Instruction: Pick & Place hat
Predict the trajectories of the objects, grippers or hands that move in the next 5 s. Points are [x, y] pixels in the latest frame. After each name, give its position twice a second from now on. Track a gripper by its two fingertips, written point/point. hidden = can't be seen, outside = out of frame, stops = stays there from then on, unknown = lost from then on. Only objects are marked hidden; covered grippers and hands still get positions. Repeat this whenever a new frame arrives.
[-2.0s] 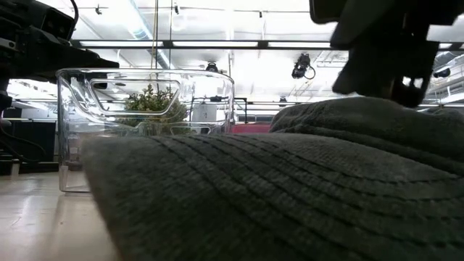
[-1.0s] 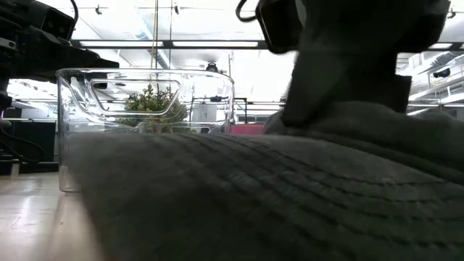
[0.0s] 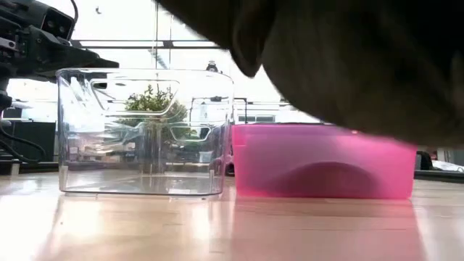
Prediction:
dark gray cap: [355, 51] [355, 36] [331, 44] [311, 62] [307, 88] [297, 124] [293, 138] stops
pink plastic bin: [325, 161] [325, 161] [325, 161] [325, 161] [328, 161] [337, 161] stops
robot's right gripper: outside outside outside [328, 55]/[327, 55] [321, 75]/[321, 75] [318, 117]/[318, 117] [312, 147]/[312, 147] [310, 137]/[305, 139] [312, 125]/[303, 130] [297, 91]/[290, 99] [238, 93]/[238, 98]

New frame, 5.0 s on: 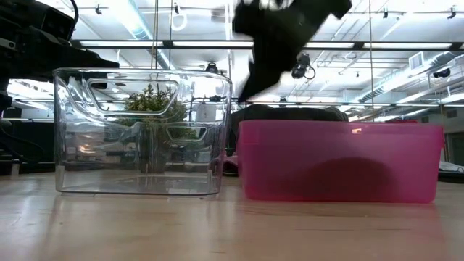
dark gray cap: [291, 136] [304, 139] [317, 142] [330, 145] [336, 151] stops
pink plastic bin: [340, 161] [345, 161] [350, 161] [355, 162] [359, 162] stops
robot's right gripper: [238, 93]/[238, 98] [253, 153]/[253, 153] [281, 86]/[280, 92] [349, 101]/[345, 106] [349, 149]/[347, 150] [343, 146]/[340, 148] [327, 105]/[326, 112] [300, 75]/[299, 84] [295, 76]/[295, 84] [291, 81]/[293, 89] [290, 85]/[292, 91]

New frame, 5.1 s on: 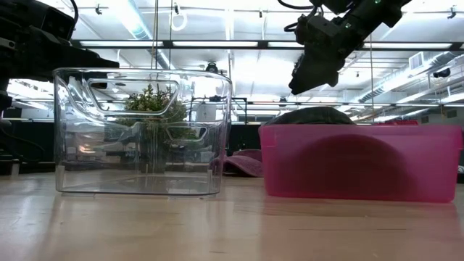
mauve cap: [246, 163] [246, 163] [246, 163] [246, 163] [246, 163] [246, 164] [225, 130] [199, 89] [185, 84] [179, 104] [163, 159]
robot's right gripper: [290, 85]/[292, 91] [271, 64]/[274, 69] [263, 88]/[266, 91] [261, 112]/[264, 115] [251, 136]/[254, 137] [250, 153]/[252, 154] [248, 102]/[248, 102] [222, 44]/[222, 44] [200, 57]/[200, 57] [202, 72]/[201, 72] [206, 72]/[201, 77]

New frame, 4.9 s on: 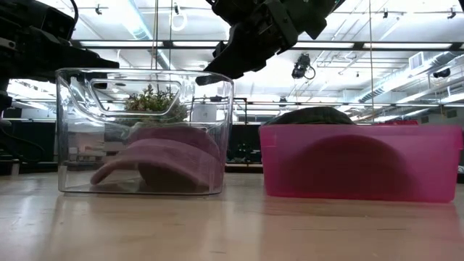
robot's left gripper: [119, 67]/[99, 59] [119, 67]/[99, 59] [119, 67]/[99, 59] [119, 64]/[100, 56] [120, 64]/[101, 55] [123, 65]/[105, 57] [125, 68]/[111, 55] [122, 12]/outside outside outside outside
robot's right gripper: [205, 73]/[201, 77] [216, 70]/[212, 76] [228, 73]/[227, 82] [297, 4]/[289, 18] outside/[359, 5] [387, 3]/[373, 19] [377, 62]/[364, 71] stops

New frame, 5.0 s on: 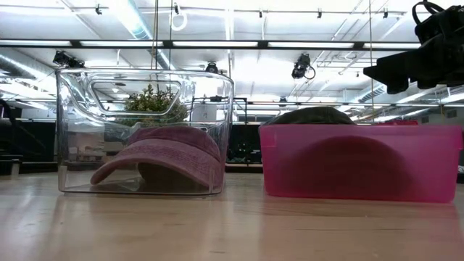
mauve cap: [163, 159] [163, 159] [163, 159] [163, 159] [163, 159] [163, 159] [163, 159] [163, 159] [163, 159] [157, 165] [154, 164]
maroon cap: hidden hidden hidden hidden [7, 25] [66, 19] [122, 31] [150, 74] [154, 92] [160, 120] [161, 128]
robot's left gripper: outside outside outside outside outside outside outside [168, 36]/[168, 36] [161, 59]/[161, 59] [165, 99]/[165, 99] [165, 130]/[164, 131]

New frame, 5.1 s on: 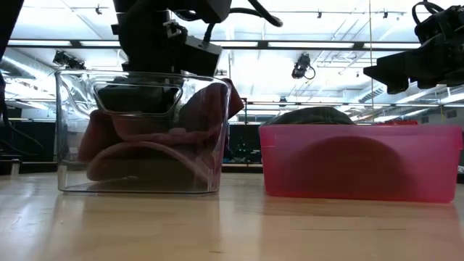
mauve cap: [154, 163] [154, 165] [164, 168] stops
maroon cap: [161, 128] [161, 126] [168, 120] [168, 120] [168, 121] [165, 125] [163, 130] stops
clear plastic bin: [141, 133] [146, 131] [153, 123] [153, 123] [153, 124] [155, 125] [158, 126] stops
robot's left gripper: [165, 129]/[163, 132] [168, 125]/[160, 136] [184, 109]/[175, 120] [202, 59]/[197, 69] [251, 54]/[256, 56] [189, 142]/[186, 147] [224, 116]/[227, 115] [242, 98]/[249, 93] [246, 98]/[250, 96] [235, 65]/[237, 60] [205, 27]/[206, 18]

